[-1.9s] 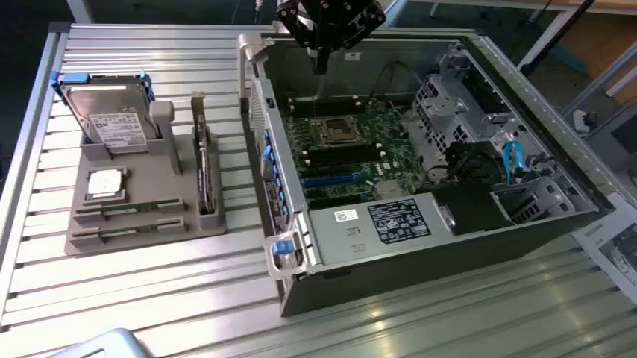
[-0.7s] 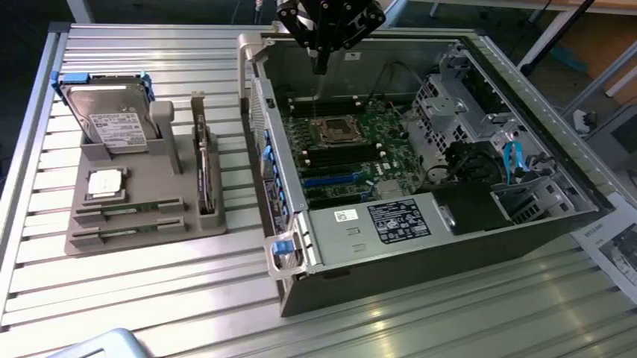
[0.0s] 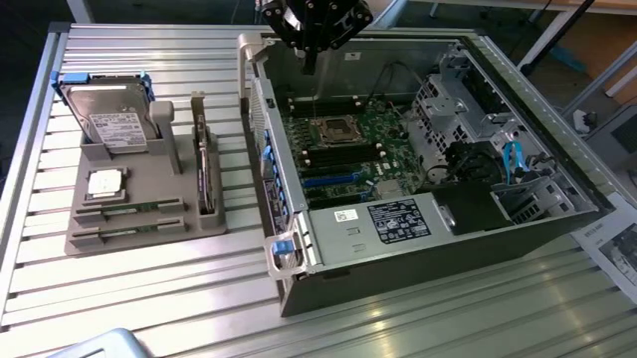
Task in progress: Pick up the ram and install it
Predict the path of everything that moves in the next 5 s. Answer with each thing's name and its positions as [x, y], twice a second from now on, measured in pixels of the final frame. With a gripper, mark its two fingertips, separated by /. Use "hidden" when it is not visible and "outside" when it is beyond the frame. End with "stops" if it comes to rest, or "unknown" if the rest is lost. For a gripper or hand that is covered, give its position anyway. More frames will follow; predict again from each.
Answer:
black robot gripper: [306, 74]/[313, 74] [291, 74]/[298, 74] [274, 75]/[281, 75] [253, 76]/[260, 76] [231, 76]/[238, 76] [210, 77]/[217, 77] [188, 78]/[195, 78] [164, 80]/[171, 80] [140, 80]/[148, 80] [123, 81]/[131, 81] [118, 82]/[126, 81]

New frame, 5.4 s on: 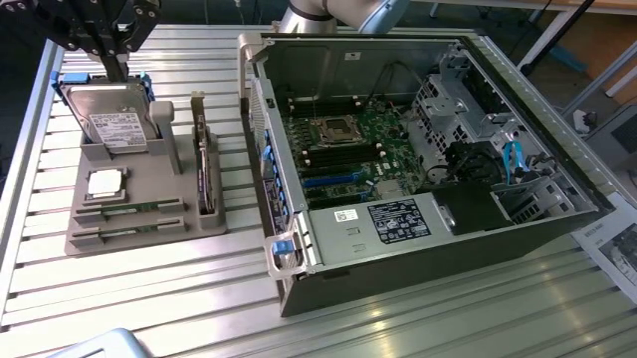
black robot gripper: [114, 83]/[122, 82] [114, 91]/[122, 90] [113, 99]/[121, 98] [113, 103]/[121, 102] stops

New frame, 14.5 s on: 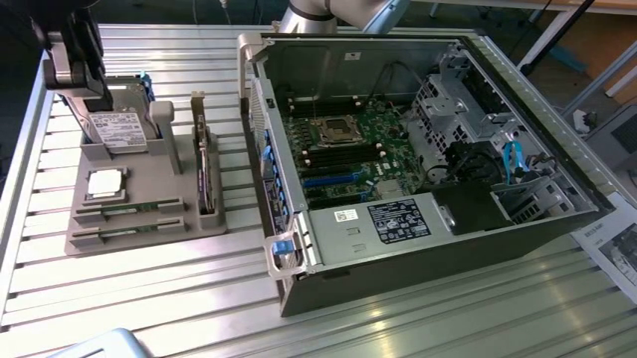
black robot gripper: [99, 110]/[102, 104] [99, 113]/[101, 108] [99, 117]/[101, 111] [99, 120]/[101, 114] [98, 124]/[100, 118] [97, 128]/[99, 122] [97, 132]/[99, 126] [97, 134]/[99, 128] [98, 137]/[100, 131] stops

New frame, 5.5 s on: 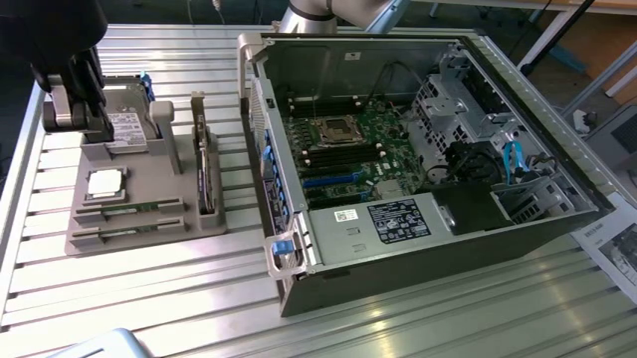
black robot gripper: [101, 142]/[102, 136] [101, 145]/[102, 139] [101, 149]/[102, 143] [101, 152]/[102, 146] [101, 155]/[102, 149] [99, 162]/[102, 156] [100, 171]/[102, 165] [101, 177]/[102, 171] [101, 182]/[102, 176] stops

